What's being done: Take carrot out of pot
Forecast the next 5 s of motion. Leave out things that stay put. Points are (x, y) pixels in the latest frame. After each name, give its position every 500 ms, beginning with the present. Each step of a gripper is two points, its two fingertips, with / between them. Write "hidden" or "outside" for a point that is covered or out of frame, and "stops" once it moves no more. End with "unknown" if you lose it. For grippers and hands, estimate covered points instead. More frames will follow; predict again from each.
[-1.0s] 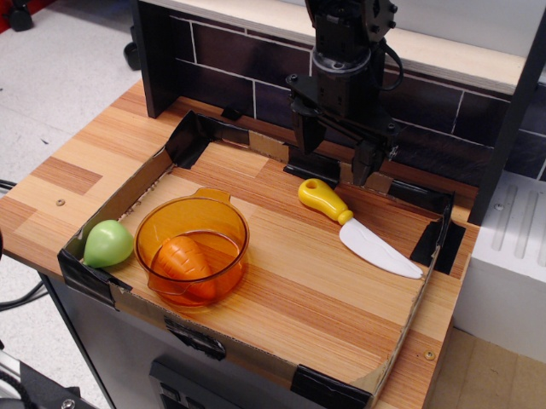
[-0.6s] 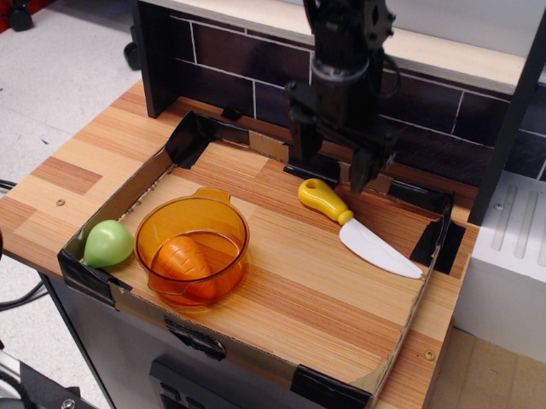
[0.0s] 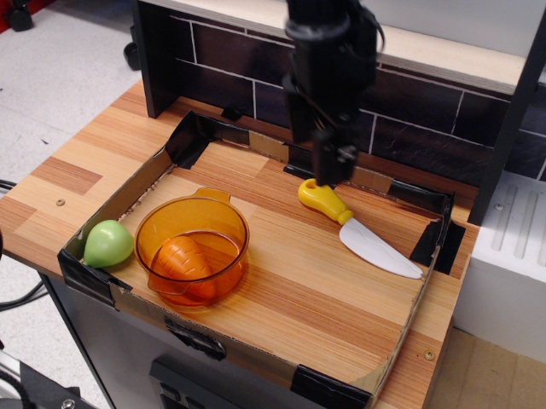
orange toy carrot: (187, 266) (187, 266) (187, 266) (187, 266) (187, 266) (193, 263) (199, 261) (234, 220) (269, 179) (314, 220) (321, 256)
black robot gripper: (300, 143)/(327, 185) (259, 171)/(249, 210) (218, 199)/(171, 234) (216, 218)/(167, 258) (222, 232)/(173, 275) (220, 243)/(179, 281) (218, 251)/(185, 283) (247, 211)/(220, 243) (275, 172)/(254, 203) (322, 207)/(302, 239) (336, 242)/(315, 274)

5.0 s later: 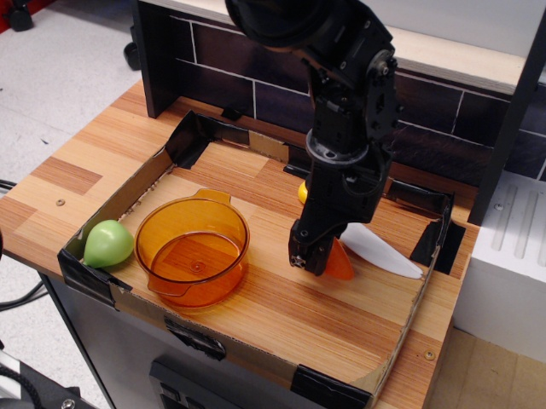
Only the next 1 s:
orange toy carrot: (321, 256) (315, 265) (313, 268)
black robot gripper: (336, 242)/(315, 274) (346, 227)/(307, 279) (355, 193)/(317, 247)

